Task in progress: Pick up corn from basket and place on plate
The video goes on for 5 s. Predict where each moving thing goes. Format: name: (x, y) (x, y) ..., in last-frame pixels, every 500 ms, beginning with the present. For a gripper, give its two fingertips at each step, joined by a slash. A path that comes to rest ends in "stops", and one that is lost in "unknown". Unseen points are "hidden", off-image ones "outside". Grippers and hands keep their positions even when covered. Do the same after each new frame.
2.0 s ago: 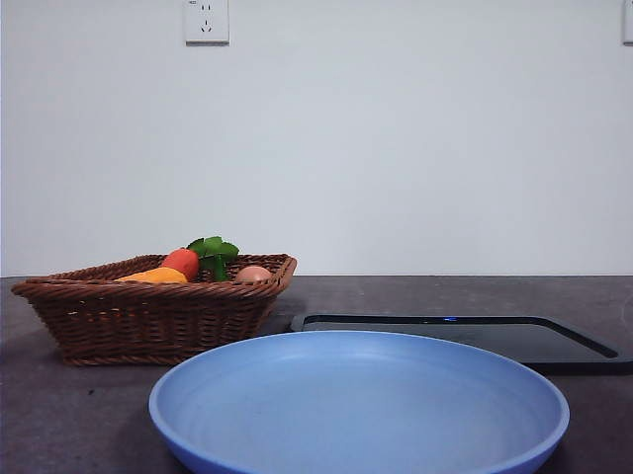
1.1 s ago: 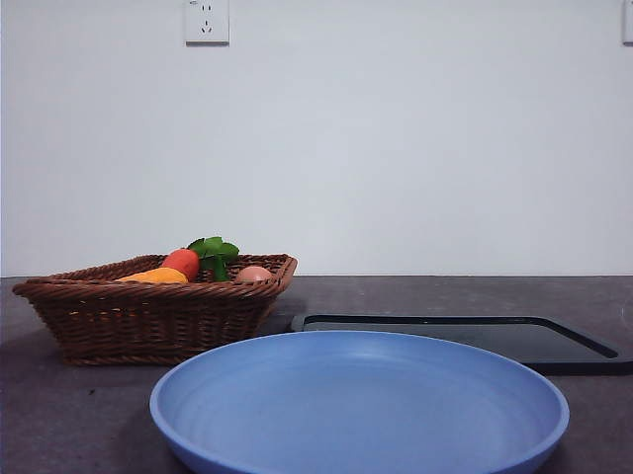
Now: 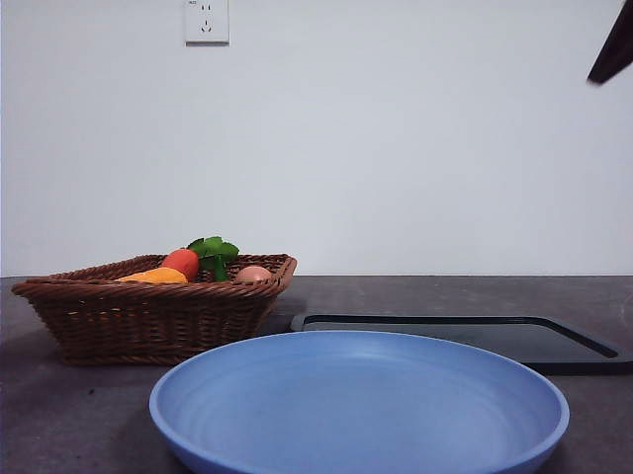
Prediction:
blue plate: (359, 412) (359, 412) (359, 412) (360, 399) (405, 161) (430, 124) (440, 111) (447, 131) (400, 236) (406, 218) (409, 233)
orange-yellow corn cob: (141, 292) (141, 292) (141, 292) (141, 292) (141, 292) (141, 292) (143, 294) (141, 266) (290, 106) (395, 178) (411, 217)
left gripper: outside outside outside outside (33, 169)/(101, 134) (97, 247)/(159, 241) (125, 293)/(178, 300) (130, 272)/(177, 283) (297, 135)/(336, 107) (394, 205)/(449, 180) (400, 232)/(469, 203)
right gripper: (592, 82)/(631, 114) (493, 274)/(550, 307) (466, 381)/(494, 390) (482, 356)/(494, 360) (533, 140)/(546, 154) (560, 106)/(573, 121) (571, 94)/(584, 110) (579, 103)/(590, 117) (506, 226)/(516, 234) (509, 222)/(519, 229) (513, 227)/(522, 233)

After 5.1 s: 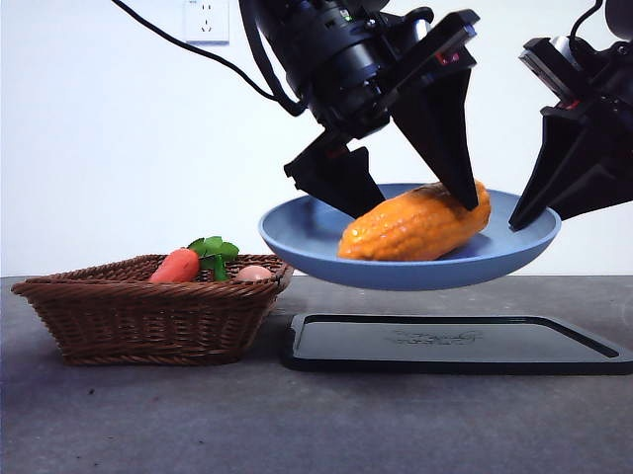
blue plate: (409, 236) (413, 222) (430, 260) (441, 308) (441, 319) stops
orange-yellow corn cob: (414, 225) (453, 214) (463, 258) (466, 304) (464, 310) stops
left gripper: (402, 237)/(473, 207) (408, 111)/(478, 59) (380, 41)/(443, 4) (367, 20)/(429, 0) (365, 21)/(427, 0) (361, 23)/(424, 0) outside outside outside outside outside
right gripper: (513, 228)/(522, 234) (518, 224)/(526, 230) (525, 262)/(533, 268) (528, 304)/(542, 314) (532, 274)/(560, 292) (561, 130)/(596, 157) outside outside outside outside outside

